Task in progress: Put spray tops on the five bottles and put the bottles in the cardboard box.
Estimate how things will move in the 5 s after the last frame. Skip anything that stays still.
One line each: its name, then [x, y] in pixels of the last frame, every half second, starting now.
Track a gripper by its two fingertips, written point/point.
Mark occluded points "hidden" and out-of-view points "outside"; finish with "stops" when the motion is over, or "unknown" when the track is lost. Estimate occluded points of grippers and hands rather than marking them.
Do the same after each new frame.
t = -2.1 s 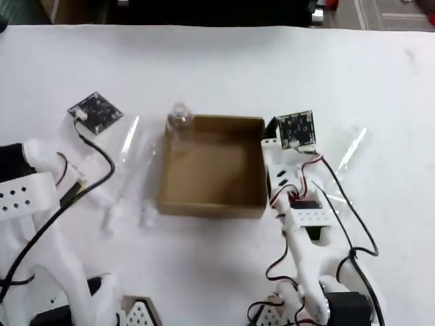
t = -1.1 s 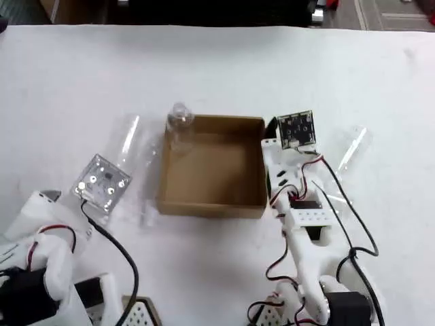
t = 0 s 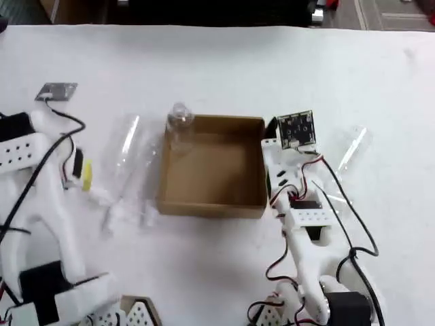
white spray top: [95, 194] [95, 194] [95, 194] [95, 194] [95, 194] [83, 198] [64, 155] hidden [74, 79] [74, 90] [65, 113]
white spray top: [113, 215] [113, 215] [113, 215] [113, 215] [113, 215] [103, 223] stops
left gripper: [88, 188]/[57, 181] [98, 175]/[66, 187] [105, 178]/[75, 201] [105, 183]/[84, 206] [105, 181]/[84, 201] [88, 192]/[75, 198] [69, 147]/[54, 151] [94, 88]/[73, 88] [88, 67]/[66, 69] [91, 78]/[68, 77] [83, 100]/[59, 98]
right gripper: [269, 125]/[275, 117] [266, 125]/[272, 118] [265, 125]/[271, 118] [265, 125]/[271, 118] [262, 125]/[268, 118] stops

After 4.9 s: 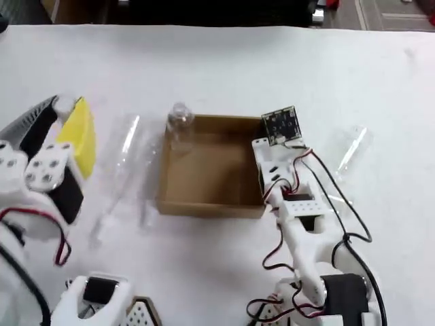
white spray top: [64, 110] [69, 124] [73, 129] [86, 112] [112, 85] [141, 62] [159, 46] [165, 40] [167, 40] [169, 42] [169, 50]
left gripper: [82, 97]/[58, 95] [86, 112]/[62, 110] [90, 117]/[66, 114] [102, 99]/[78, 94] [129, 73]/[105, 66] [156, 51]/[135, 44] [174, 35]/[154, 30] [181, 29]/[161, 25] [185, 29]/[163, 25] [186, 31]/[165, 27] [186, 38]/[166, 35]

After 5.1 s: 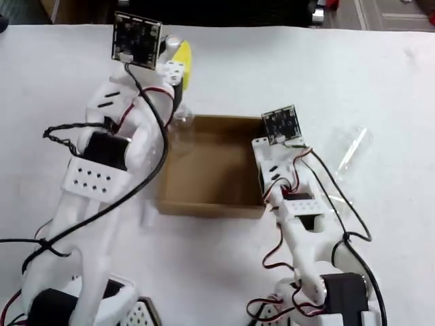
white spray top: [169, 52] [172, 62] [174, 77] hidden hidden hidden [180, 111] stops
left gripper: [186, 40]/[166, 37] [188, 52]/[169, 48] [188, 68]/[170, 65] [196, 80]/[172, 76] [203, 87]/[172, 82] [199, 77]/[167, 72] [172, 78]/[137, 73] [114, 135]/[80, 130] [101, 168]/[69, 167] [113, 176]/[82, 176] [127, 175]/[98, 174]

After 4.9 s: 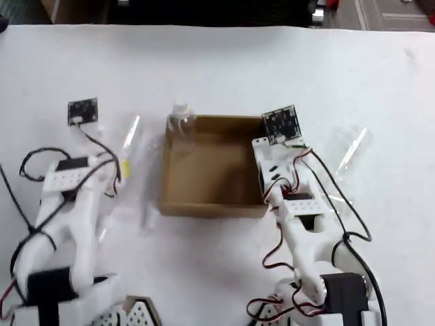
clear plastic bottle: [124, 148] [121, 147] [116, 145] [118, 132] [115, 137] [99, 162] [94, 173] [100, 172] [104, 177] [99, 162] [89, 137]
left gripper: [126, 175]/[97, 175] [129, 175]/[101, 173] [123, 171]/[102, 169] [117, 168]/[98, 163] [103, 183]/[84, 173] [76, 199]/[62, 184] [66, 199]/[56, 182] [71, 193]/[64, 175] [73, 195]/[69, 176] [79, 197]/[66, 169] [73, 171]/[51, 142]

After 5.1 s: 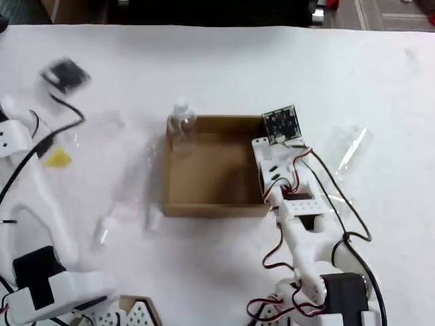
clear plastic bottle: [87, 130] [87, 130] [87, 130] [91, 131] [95, 132] [80, 102] [79, 103] [98, 128] [105, 162] [99, 162] [99, 162]
left gripper: [70, 162]/[46, 134] [101, 107]/[69, 129] [124, 83]/[98, 109] [128, 122]/[98, 132] [133, 162]/[98, 155] [97, 54]/[65, 68] [77, 73]/[64, 79] [110, 108]/[98, 109] [113, 117]/[101, 115] [25, 103]/[12, 103] [20, 170]/[8, 160]

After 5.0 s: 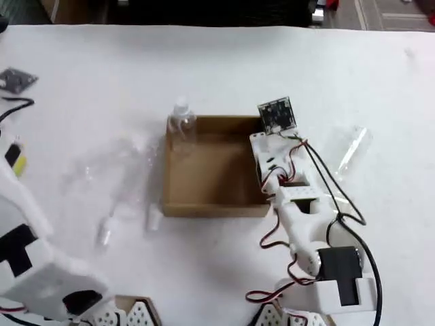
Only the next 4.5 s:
clear plastic bottle: [99, 162] [99, 162] [99, 162] [99, 162] [99, 162] [99, 160] [99, 153] [84, 117] [80, 102] [162, 148]
left gripper: [20, 170]/[8, 160] [26, 196]/[13, 184] [60, 207]/[44, 187] [82, 203]/[65, 177] [85, 197]/[70, 169] [90, 189]/[76, 161] [84, 177]/[75, 159] [64, 147]/[53, 130] [53, 145]/[41, 128] [118, 170]/[109, 152]
right gripper: [259, 125]/[264, 120] [259, 125]/[264, 120] [259, 125]/[264, 120] [259, 125]/[264, 120] [257, 125]/[263, 120] [256, 125]/[262, 120] [256, 125]/[262, 120] [256, 125]/[262, 120] [256, 125]/[262, 120] [254, 116]/[260, 114]

